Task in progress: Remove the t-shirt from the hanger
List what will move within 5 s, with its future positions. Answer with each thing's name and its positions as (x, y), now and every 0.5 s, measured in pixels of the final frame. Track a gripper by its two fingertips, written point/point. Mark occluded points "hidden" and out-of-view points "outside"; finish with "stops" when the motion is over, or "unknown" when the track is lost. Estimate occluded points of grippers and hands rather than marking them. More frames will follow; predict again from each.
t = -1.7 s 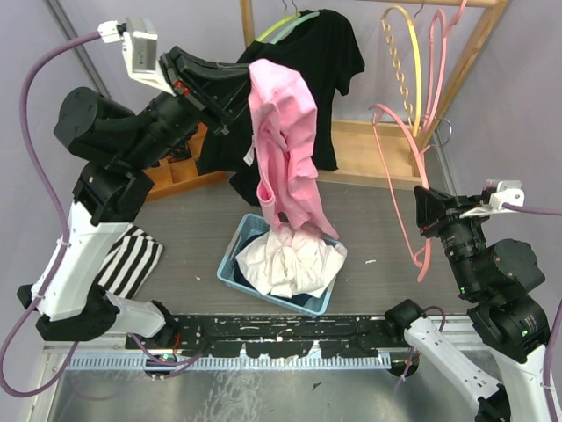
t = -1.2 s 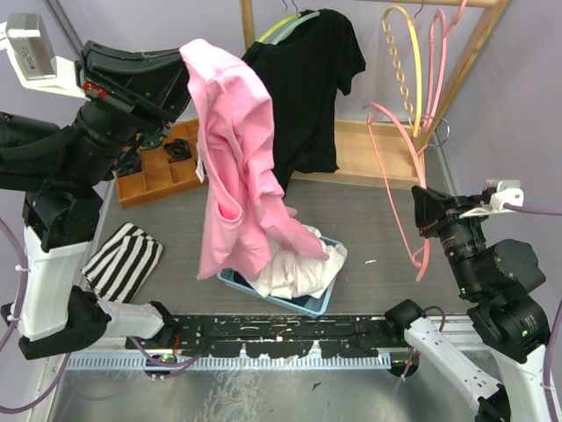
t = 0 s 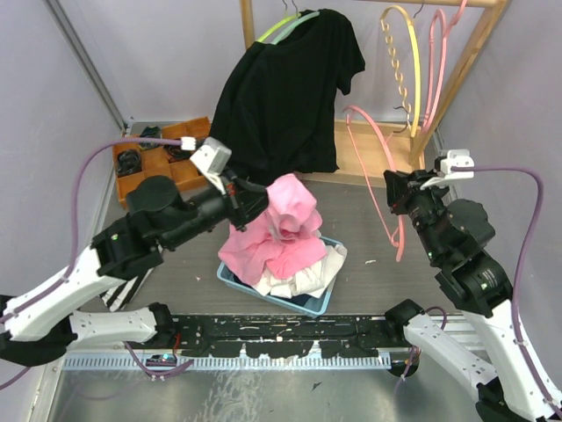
pink t-shirt: (275, 232) (283, 237) (283, 241) (281, 246) (282, 248) (281, 252) stops
pink hanger: (383, 176) (375, 169) (366, 156) (354, 116) (366, 86) (373, 68) (376, 63) (379, 63) (367, 62) (372, 64) (372, 65)
robot's left gripper: (279, 193)/(279, 193) (277, 237)/(277, 237) (283, 250)/(283, 250) (283, 262)/(283, 262) (249, 252)/(270, 264) (232, 227)/(259, 241) (227, 219)/(257, 232) (221, 210)/(253, 222) (220, 208)/(253, 219) (217, 207)/(250, 218) (214, 207)/(247, 217)
robot's right gripper: (387, 170)/(391, 170) (380, 163)/(384, 163) (373, 153)/(377, 153) (358, 102)/(362, 102) (370, 76)/(374, 77) (379, 55)/(383, 56) (374, 50)/(379, 51) (369, 49)/(392, 50) (315, 50)/(343, 46) (267, 69)/(289, 67) (250, 65)/(271, 65)

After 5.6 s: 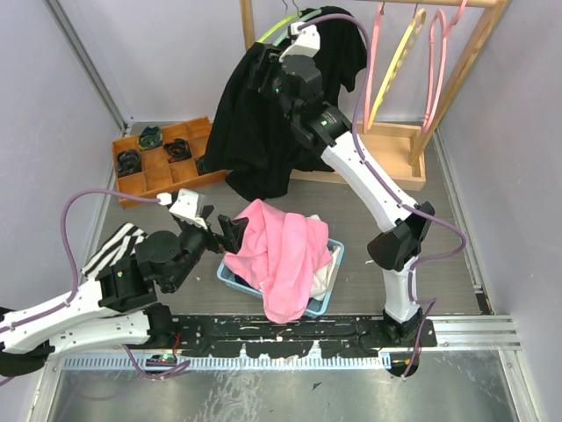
pink hanger: (372, 65) (370, 63) (368, 62) (365, 62) (363, 62) (365, 61) (366, 59) (368, 58) (368, 55) stops
black printed t-shirt: (299, 93) (301, 94) (303, 95) (303, 94) (301, 93) (301, 93) (303, 94) (305, 95) (309, 98) (314, 100) (317, 100)
mint green hanger: (300, 32) (301, 33) (301, 34) (301, 33) (301, 32) (302, 33) (303, 34) (305, 35) (309, 36) (315, 36) (321, 35)
robot's left gripper: (214, 207)/(247, 217) (218, 207)/(251, 217) (222, 207)/(254, 217) (222, 207)/(254, 217) (219, 206)/(251, 217) (218, 207)/(251, 217) (218, 207)/(250, 217) (225, 207)/(257, 218) stops
robot's right gripper: (252, 67)/(273, 70) (276, 76)/(299, 80) (283, 67)/(306, 71) (267, 65)/(290, 68) (258, 71)/(279, 74) (252, 67)/(273, 71) (264, 79)/(285, 83) (288, 82)/(310, 85) (303, 77)/(322, 81) (315, 68)/(322, 69) (316, 68)/(321, 69)

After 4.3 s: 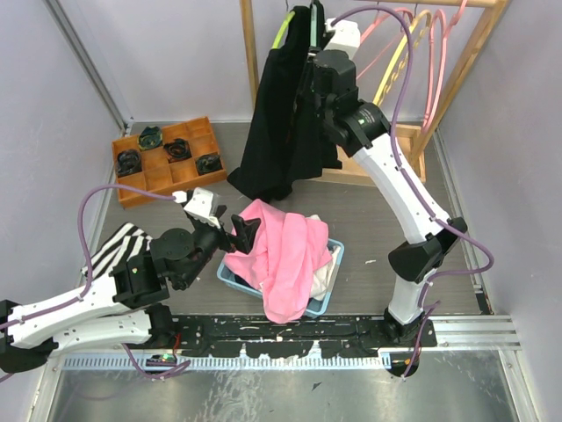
pink hanger: (371, 53) (371, 53) (369, 54) (369, 58) (374, 61) (373, 63) (372, 64) (375, 65) (374, 65) (374, 65) hidden
black printed t-shirt: (313, 99) (316, 100) (318, 101) (318, 104) (320, 107) (326, 110) (331, 116) (335, 128) (352, 136) (365, 135) (370, 145)
mint green hanger: (313, 36) (320, 35) (322, 36) (323, 37) (327, 40) (335, 41) (339, 47) (343, 59) (361, 63) (383, 64) (387, 82)
robot's left gripper: (227, 207)/(259, 218) (226, 206)/(258, 218) (230, 205)/(263, 217) (235, 206)/(267, 218) (239, 205)/(271, 218) (242, 204)/(274, 217) (247, 203)/(279, 216) (257, 193)/(289, 208) (269, 150)/(305, 167) (288, 106)/(325, 125) (306, 65)/(343, 85)
robot's right gripper: (309, 73)/(322, 75) (316, 68)/(321, 69) (317, 69)/(322, 69) (319, 67)/(324, 68) (323, 70)/(328, 70) (333, 64)/(338, 65) (338, 78)/(344, 78) (345, 94)/(350, 94) (371, 109)/(376, 109) (399, 120)/(404, 118) (395, 142)/(400, 139)

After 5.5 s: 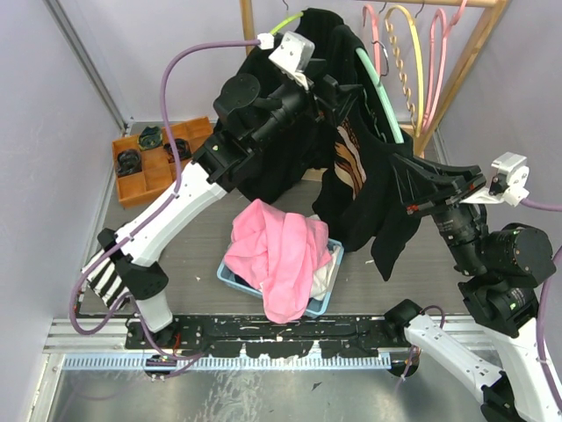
black printed t-shirt: (366, 158) (361, 166) (356, 173) (353, 176) (352, 177) (352, 178) (353, 180) (351, 181) (340, 173) (335, 168) (337, 167)
mint green hanger: (375, 95) (366, 106) (357, 117) (353, 122) (355, 124) (354, 126) (354, 128) (349, 126) (333, 118) (325, 113) (326, 111)
robot's left gripper: (326, 63)/(361, 85) (347, 62)/(348, 63) (345, 109)/(345, 109) (329, 120)/(347, 136) (324, 93)/(351, 121) (342, 91)/(365, 120) (352, 97)/(360, 106) (355, 96)/(355, 96) (322, 74)/(322, 74) (317, 70)/(317, 70) (319, 70)/(319, 70)
robot's right gripper: (391, 151)/(396, 149) (390, 155)/(395, 152) (372, 156)/(377, 154) (365, 155)/(370, 154) (366, 160)/(370, 158) (366, 163)/(370, 161) (364, 165)/(368, 163) (360, 167)/(376, 160) (358, 169)/(379, 161) (354, 193)/(372, 187) (353, 204)/(366, 201)

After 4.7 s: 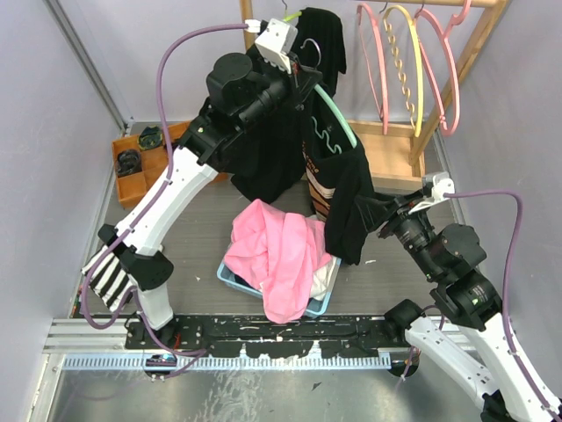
black printed t-shirt: (336, 168) (338, 167) (338, 166) (339, 166) (342, 172) (342, 173) (335, 171) (330, 172) (329, 187) stops
mint green hanger: (325, 113) (327, 109) (330, 110) (333, 114) (336, 121) (337, 123) (339, 126) (340, 135) (347, 167) (359, 178) (361, 180)
robot's left gripper: (318, 72)/(318, 72) (318, 68)/(318, 68) (316, 61)/(316, 61) (315, 62)/(315, 62) (317, 72)/(317, 72) (317, 72)/(317, 72) (314, 68)/(314, 68) (322, 89)/(322, 89) (337, 121)/(337, 121) (352, 131)/(352, 131) (354, 131)/(354, 131)
robot's right gripper: (355, 196)/(368, 192) (354, 207)/(364, 205) (359, 216)/(359, 215) (356, 217)/(368, 217) (367, 208)/(380, 206) (377, 203)/(377, 203) (367, 212)/(367, 212) (383, 204)/(396, 207) (417, 184)/(438, 187) (364, 167)/(386, 163) (357, 170)/(378, 167)

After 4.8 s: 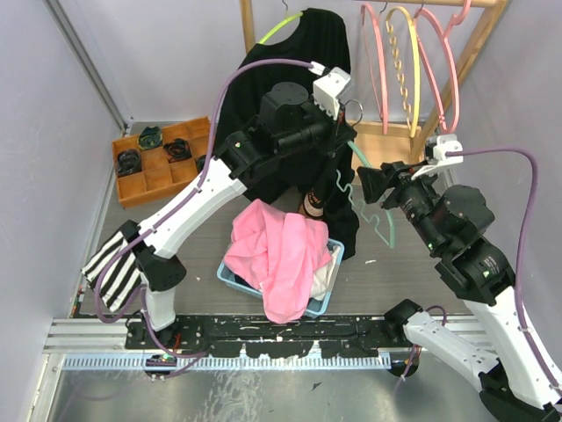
black printed t-shirt: (331, 190) (331, 190) (331, 190) (332, 191) (333, 191) (334, 190) (335, 187) (340, 179) (346, 174) (336, 178) (330, 164)
mint green hanger: (361, 180) (362, 180) (361, 182) (364, 184) (367, 185) (371, 187) (376, 189) (386, 187) (403, 186) (415, 180) (413, 179)
robot's left gripper: (354, 131)/(354, 131) (354, 132)/(354, 132) (356, 134)/(356, 134) (351, 127)/(363, 137) (330, 140)/(347, 155) (332, 145)/(351, 160) (342, 145)/(342, 145) (331, 119)/(331, 119) (327, 96)/(327, 96) (329, 111)/(329, 111) (324, 89)/(324, 89)
robot's right gripper: (358, 167)/(380, 164) (359, 176)/(377, 174) (363, 177)/(371, 176) (367, 178)/(371, 177) (371, 178)/(375, 178) (374, 181)/(378, 180) (380, 183)/(384, 182) (398, 190)/(402, 189) (429, 201)/(433, 200) (443, 202)/(447, 201) (436, 194)/(440, 193)

